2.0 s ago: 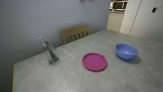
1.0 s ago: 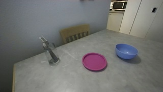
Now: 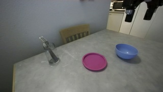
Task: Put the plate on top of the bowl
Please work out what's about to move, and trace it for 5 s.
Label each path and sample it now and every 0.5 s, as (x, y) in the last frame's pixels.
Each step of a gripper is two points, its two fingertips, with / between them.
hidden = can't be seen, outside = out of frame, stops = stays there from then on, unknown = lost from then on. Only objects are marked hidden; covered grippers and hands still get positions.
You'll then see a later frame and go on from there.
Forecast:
gripper: (145, 19)/(128, 20) (129, 24)/(114, 26) (109, 32)/(95, 35) (100, 44)/(87, 49) (98, 48)/(86, 53) (96, 50)/(84, 55) (93, 55)/(83, 60) (92, 59)/(82, 65) (92, 63)/(84, 69) (91, 63)/(85, 67) (90, 63)/(85, 66)

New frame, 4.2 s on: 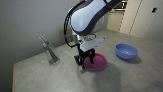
pink plastic plate: (95, 62) (95, 62) (95, 61) (95, 61) (96, 61) (95, 60) (96, 60) (97, 57) (98, 52) (102, 47) (106, 45)
gripper: (92, 64)/(84, 69) (91, 62)/(85, 66) (90, 63)/(85, 66) (90, 63)/(85, 66) (89, 64)/(85, 67) (87, 64)/(86, 65) (87, 64)/(86, 65) (88, 60)/(87, 61) (89, 54)/(88, 55) (92, 48)/(90, 49) (93, 45)/(92, 47)

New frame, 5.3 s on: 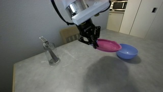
pink plastic plate: (108, 45) (118, 46) (124, 46) (124, 46) (124, 44) (125, 44) (126, 45) (128, 46) (130, 47) (130, 46) (129, 45)
blue plastic bowl: (127, 51) (127, 51) (127, 51) (127, 51) (127, 51) (127, 51) (127, 51) (128, 52) (130, 52) stops
gripper: (97, 47)/(95, 48) (106, 48)/(105, 49) (113, 48)/(112, 49) (112, 47)/(111, 48) (113, 46)/(112, 47) (116, 43)/(115, 44) (118, 46)/(117, 48) (121, 51)/(120, 52) (122, 52)/(121, 53) (122, 50)/(121, 51) (121, 48)/(120, 49)

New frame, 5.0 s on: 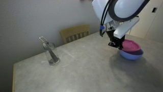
pink plastic plate: (129, 45) (132, 49) (135, 49) (137, 49) (137, 49) (136, 49) (134, 48) stops
gripper: (121, 48)/(120, 49) (124, 51)/(123, 52) (126, 53)/(125, 54) (129, 51)/(128, 52) (129, 51)/(128, 52) (128, 50)/(127, 51) (127, 47)/(123, 50) (126, 43)/(118, 49) (125, 40)/(118, 48) (126, 34)/(120, 42) (126, 30)/(122, 37)

